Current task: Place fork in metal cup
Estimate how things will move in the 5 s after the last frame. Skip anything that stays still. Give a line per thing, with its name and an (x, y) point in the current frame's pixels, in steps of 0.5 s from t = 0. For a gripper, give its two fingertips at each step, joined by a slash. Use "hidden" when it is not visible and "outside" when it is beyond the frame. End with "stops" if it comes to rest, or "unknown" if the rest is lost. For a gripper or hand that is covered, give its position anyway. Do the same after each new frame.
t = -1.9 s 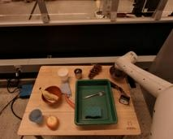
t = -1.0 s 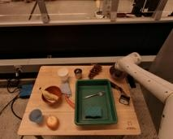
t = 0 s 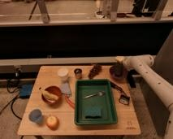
robot's right gripper: (126, 68)/(115, 59) (125, 68)/(113, 59) (123, 67)/(111, 61) (122, 66)/(109, 61) (123, 65)/(110, 60) (122, 66)/(110, 61) (122, 66)/(110, 61) (121, 65)/(111, 62) (118, 65)/(114, 63) (117, 64)/(115, 63) (118, 64)/(113, 63)

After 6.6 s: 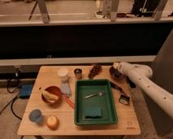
robot's right gripper: (115, 65)/(112, 64) (119, 64)/(110, 62) (128, 64)/(113, 59) (130, 63)/(115, 59) (130, 62)/(114, 58) (130, 65)/(114, 62) (127, 68)/(112, 67) (124, 70)/(109, 69) (123, 71)/(108, 69) (123, 70)/(109, 68) (123, 70)/(111, 68)

